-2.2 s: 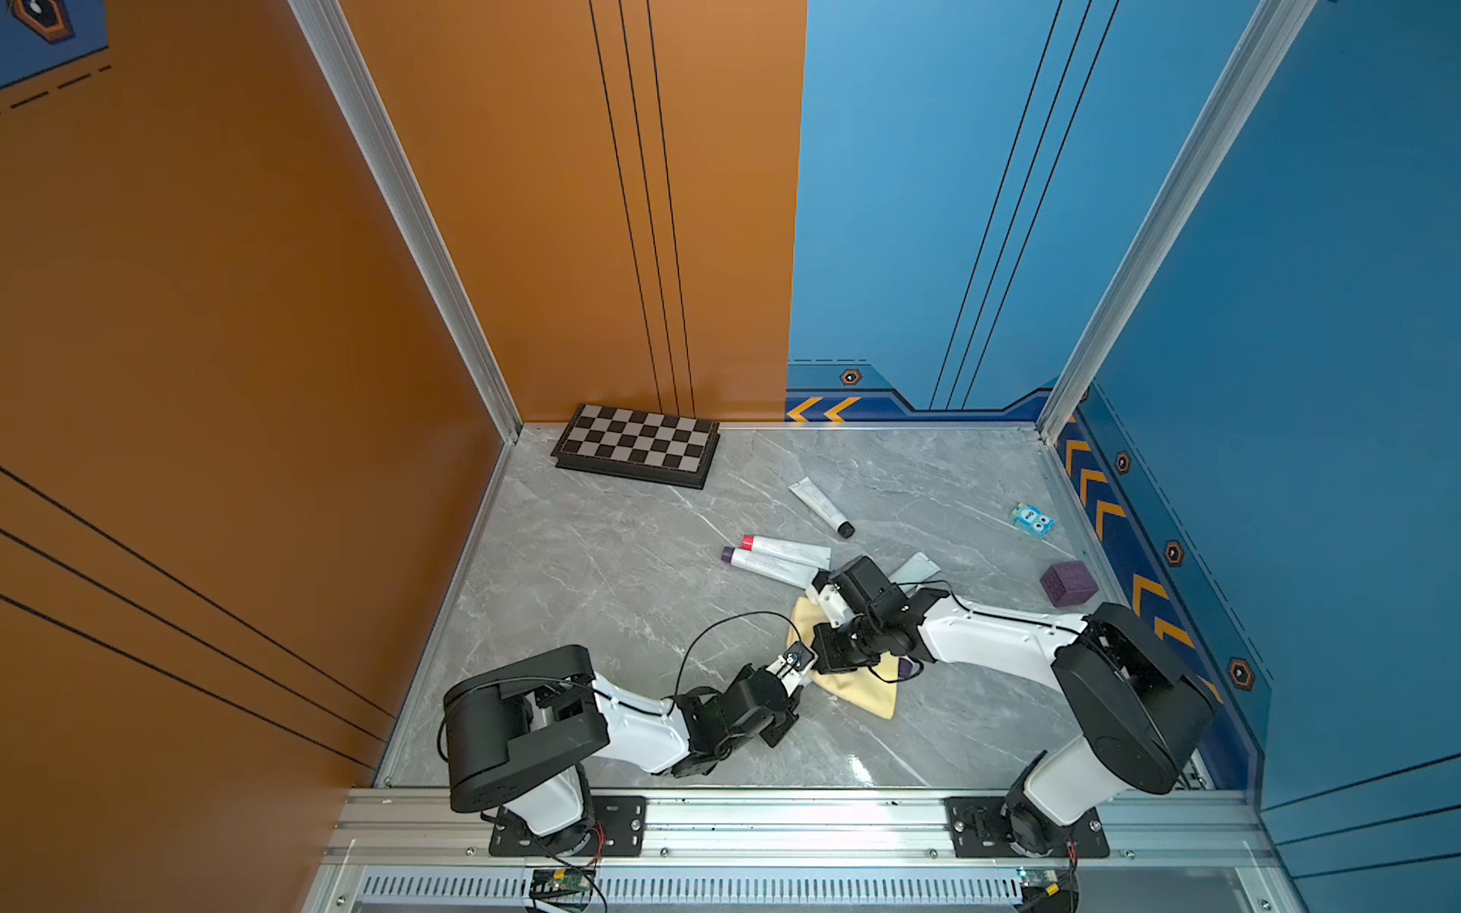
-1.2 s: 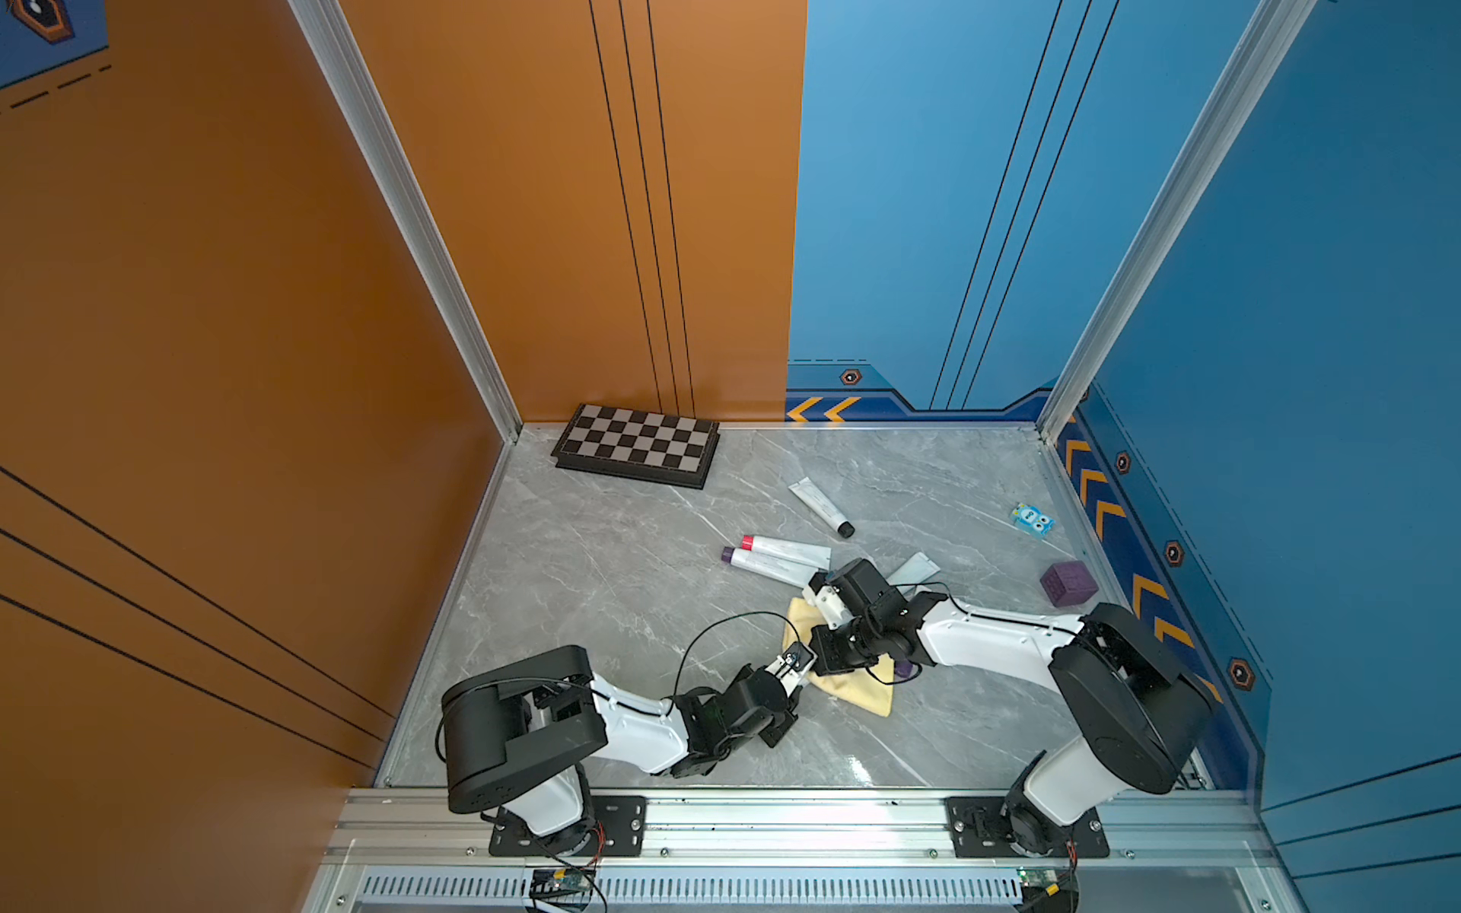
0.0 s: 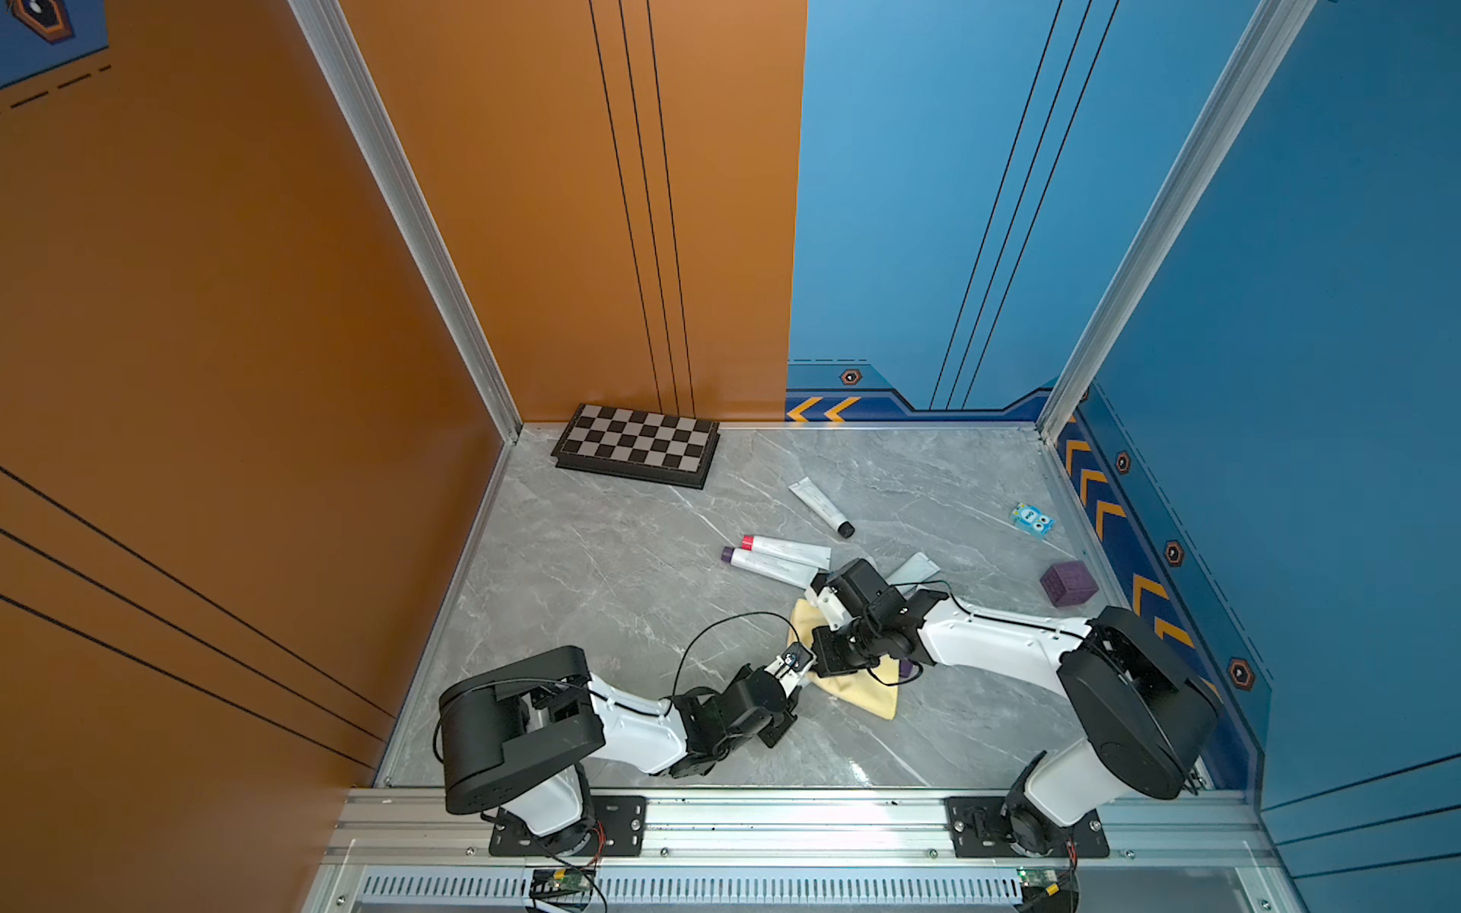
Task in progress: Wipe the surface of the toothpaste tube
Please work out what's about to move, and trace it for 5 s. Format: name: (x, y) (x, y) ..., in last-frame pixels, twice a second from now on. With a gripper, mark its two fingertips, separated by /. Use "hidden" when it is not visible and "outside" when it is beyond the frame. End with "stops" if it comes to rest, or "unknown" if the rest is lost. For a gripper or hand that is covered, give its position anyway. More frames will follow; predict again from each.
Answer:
yellow cloth: (847, 657) (849, 660) (915, 644) (918, 644) (906, 645) (888, 646) (849, 648) (840, 654) stops
white tube with purple cap: (913, 628) (913, 628) hidden hidden hidden (945, 632) stops
robot's left gripper: (785, 675)/(797, 688) (783, 678)/(795, 691) (788, 677)/(799, 690) (797, 681)/(809, 695) (789, 681)/(802, 697) (769, 683)/(795, 714) (745, 674)/(774, 702) (766, 676)/(786, 697) stops
robot's right gripper: (807, 668)/(808, 668) (812, 668)/(813, 667) (888, 633)/(889, 634) (886, 635)/(887, 636) (881, 638)/(882, 638) (851, 630)/(852, 630) (810, 642)/(811, 642) (799, 667)/(800, 667) stops

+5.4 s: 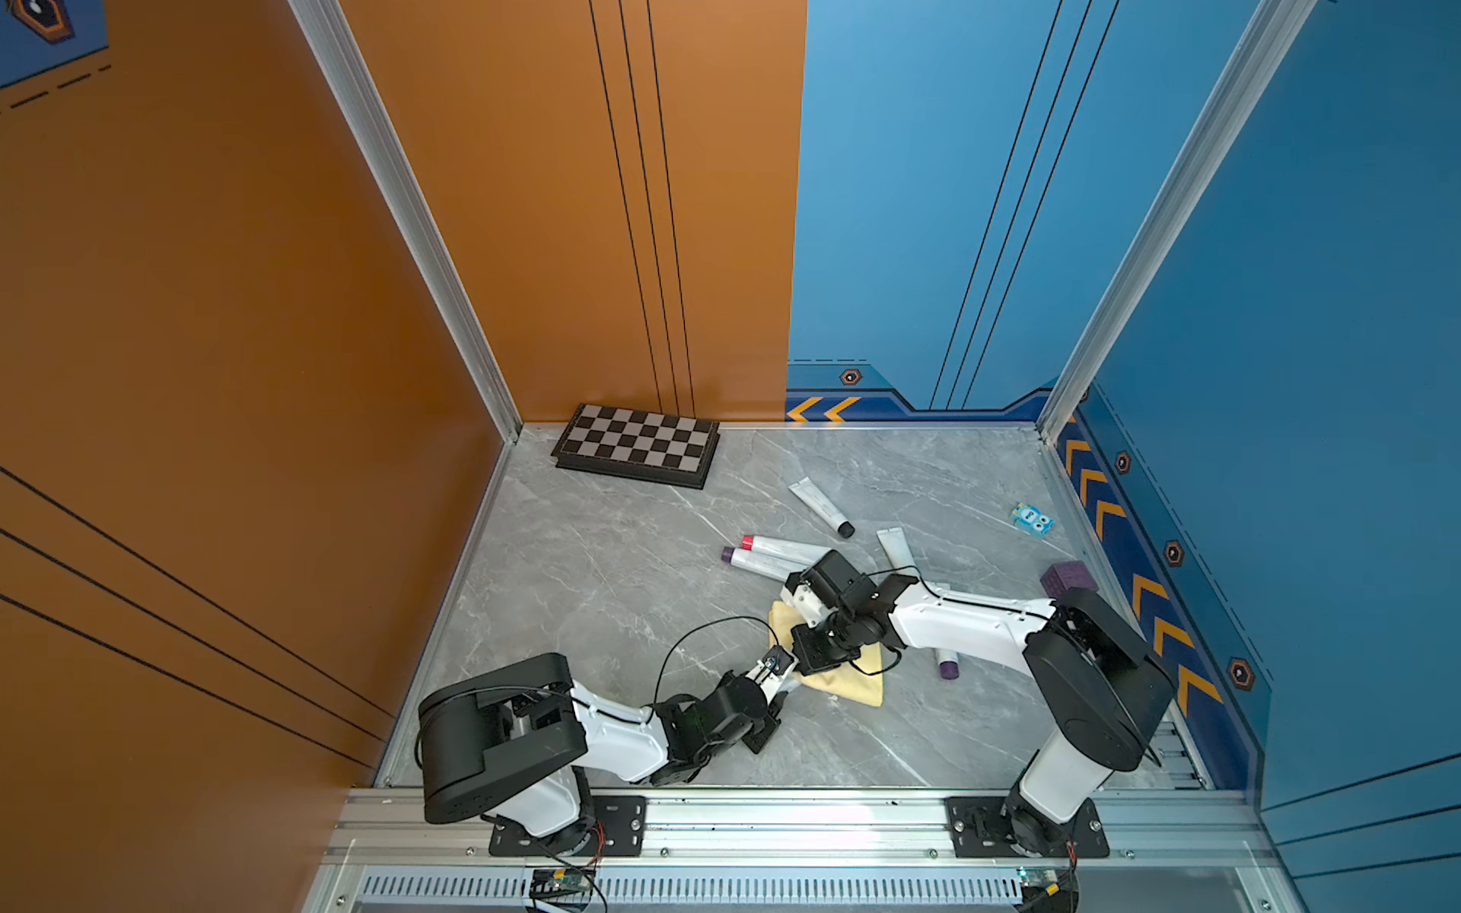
yellow cloth: (831, 651) (833, 653) (835, 647) (840, 656) (850, 659) (865, 657) (856, 673) (904, 646) (904, 637) (906, 569) (909, 575)
white tube with dark teal cap: (797, 673) (797, 673) (798, 675) (806, 680) (814, 681) (822, 678) (822, 678) (822, 673) (820, 670) (834, 656) (872, 641)
robot's left gripper: (771, 681)/(784, 694) (772, 682)/(784, 695) (775, 683)/(787, 696) (778, 686)/(790, 700) (789, 690)/(801, 704) (796, 690)/(808, 705) (794, 690)/(805, 704) (791, 687)/(803, 701) (790, 684)/(801, 698) (807, 663)/(818, 677) (862, 635)/(877, 653)
robot's right gripper: (791, 669)/(791, 669) (795, 670)/(796, 670) (800, 659)/(800, 659) (798, 674)/(799, 674) (828, 668)/(828, 668) (832, 674)/(833, 674) (820, 688)/(820, 688) (872, 658)/(873, 658) (877, 607)/(878, 608) (914, 530)/(914, 530) (922, 537)/(923, 537)

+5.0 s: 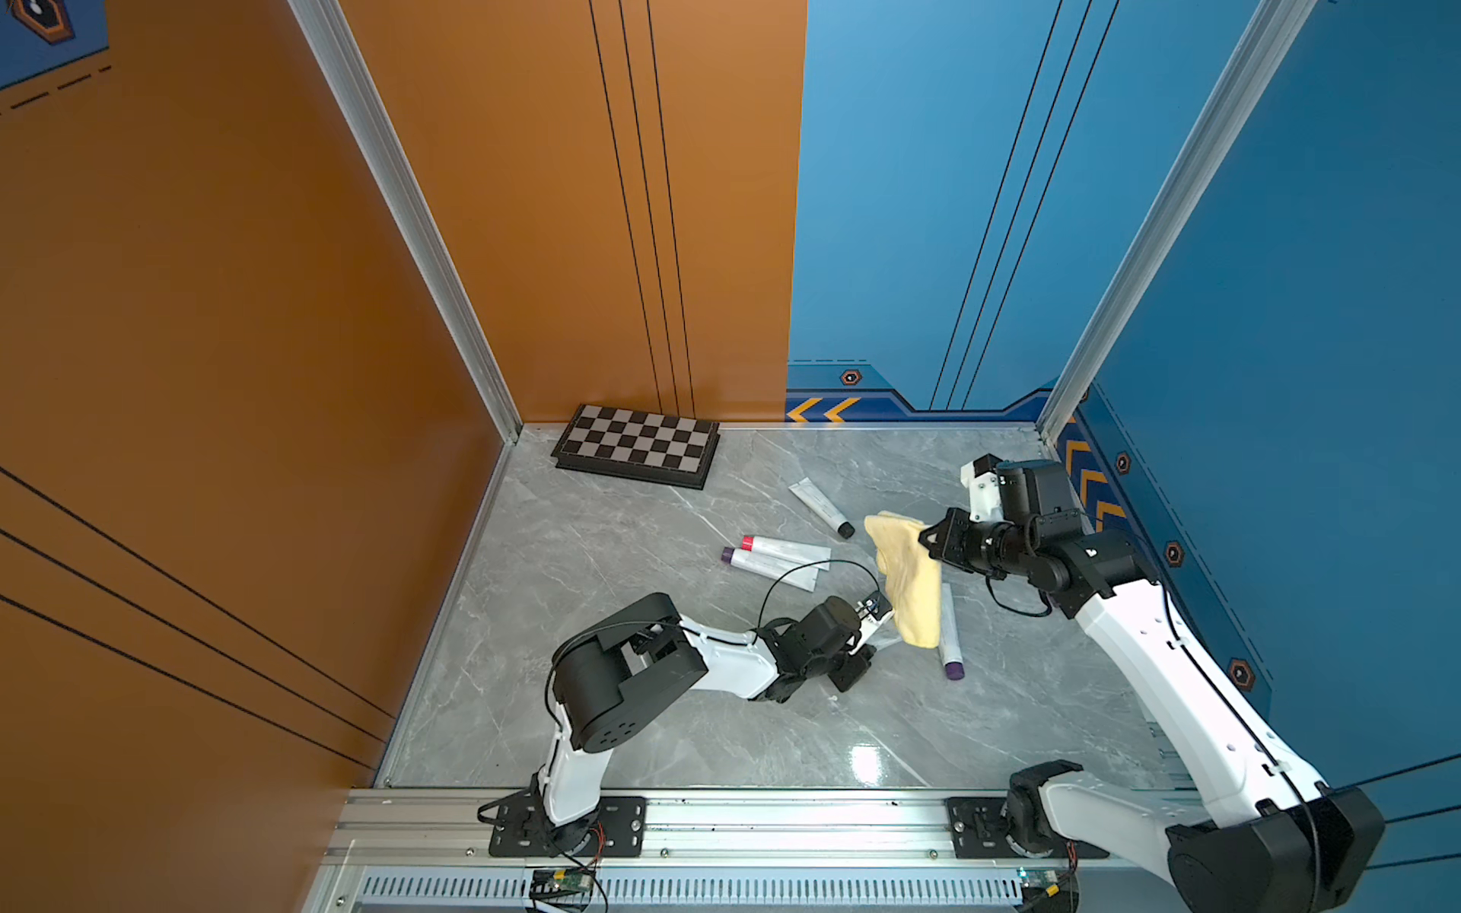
yellow cloth: (909, 575) (911, 575) (909, 579) (909, 587) (909, 589) (901, 596) (889, 606) (874, 620) (851, 639) (838, 641) (834, 645)
white tube with purple cap: (769, 566) (769, 566) (765, 570) (761, 576) (760, 579) (769, 596) (782, 624) (792, 652) (784, 674) (774, 675) (770, 668)
robot's left gripper: (861, 635)/(874, 651) (812, 562)/(854, 592) (730, 545)/(772, 555) (735, 535)/(776, 546) (737, 541)/(776, 554) (731, 587)/(769, 602) (765, 601)/(776, 608) (774, 661)/(786, 671) (757, 675)/(789, 700) (719, 687)/(752, 709) (734, 675)/(762, 696)
robot's right gripper: (922, 536)/(923, 536) (926, 537)/(927, 538) (924, 539)/(924, 539) (922, 546)/(923, 546) (923, 550)/(924, 551) (922, 553)/(923, 553) (913, 557)/(913, 557) (872, 579)/(872, 579) (818, 615)/(818, 615) (806, 621)/(806, 621) (801, 636)/(802, 636)

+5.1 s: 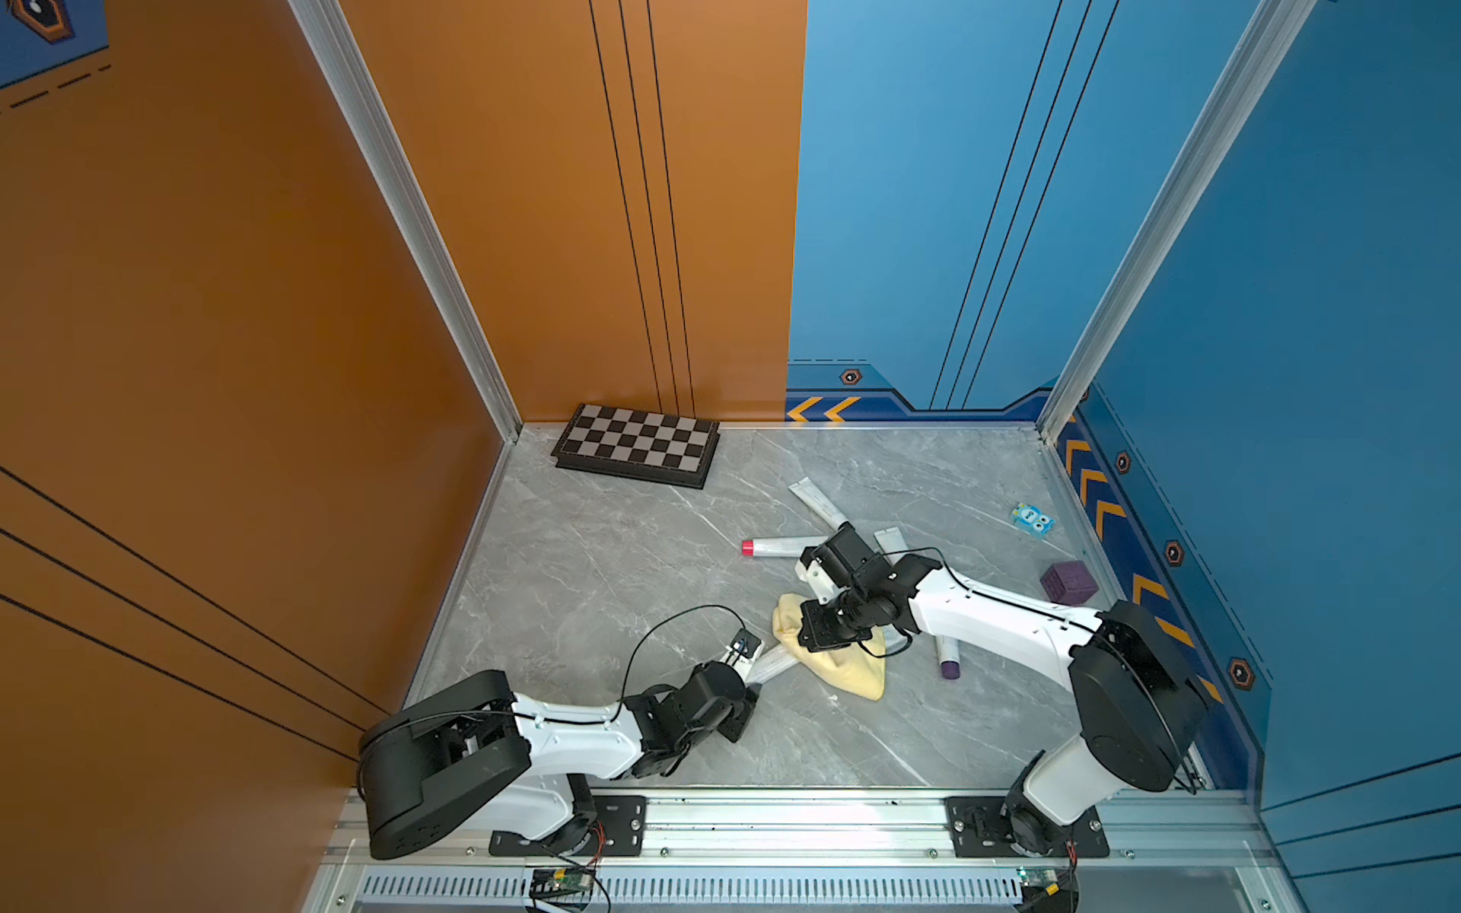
robot's left gripper: (737, 673)/(759, 689) (743, 663)/(778, 692) (753, 646)/(780, 667) (752, 657)/(777, 677) (758, 663)/(769, 671) stops
robot's right gripper: (801, 640)/(801, 640) (797, 641)/(798, 641) (812, 604)/(813, 604) (790, 615)/(791, 615) (774, 630)/(775, 630) (773, 641)/(773, 640) (782, 633)/(782, 633) (777, 643)/(778, 643) (789, 644)/(790, 644) (778, 658)/(779, 658) (795, 649)/(795, 649)

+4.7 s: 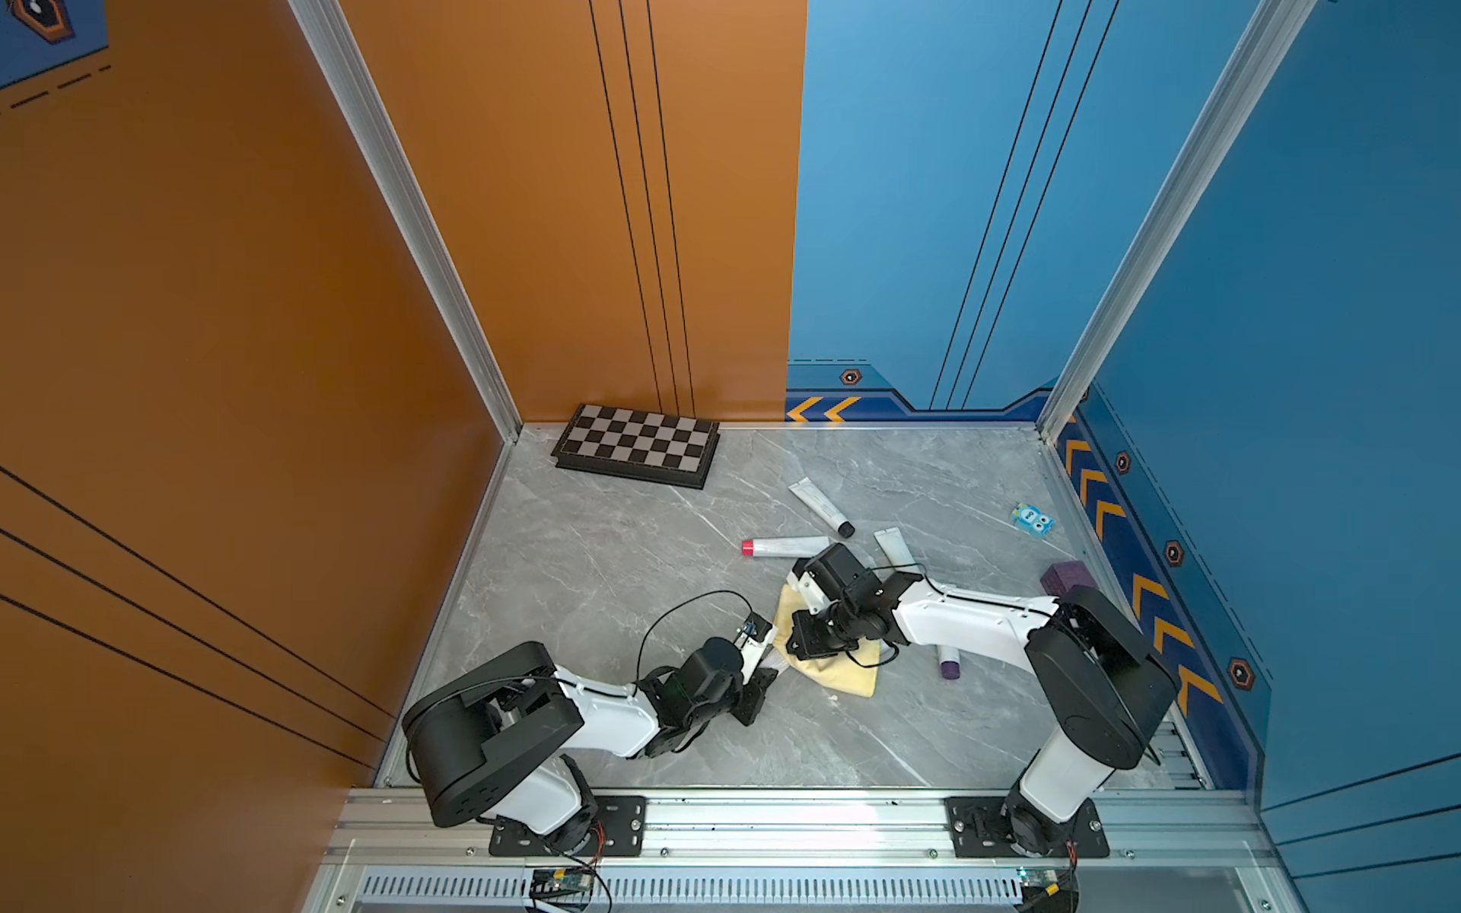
yellow cloth: (826, 639) (824, 644) (847, 641) (860, 643) (874, 645) (875, 648) (869, 648) (877, 645) (866, 647) stops
white tube with purple cap: (776, 657) (776, 657) (781, 655) (792, 658) (804, 661) (815, 665) (819, 665) (816, 659) (807, 659) stops
robot's left gripper: (764, 666)/(774, 674) (764, 666)/(775, 674) (765, 666)/(775, 674) (768, 665)/(778, 673) (782, 666)/(792, 675) stops
robot's right gripper: (793, 650)/(793, 650) (784, 657)/(784, 657) (809, 640)/(810, 640) (830, 627)/(830, 627) (847, 615)/(847, 615) (829, 638)/(829, 638) (816, 646)/(816, 646) (829, 635)/(829, 634) (829, 631)/(830, 631) (798, 645)/(799, 645) (815, 628)/(815, 628)

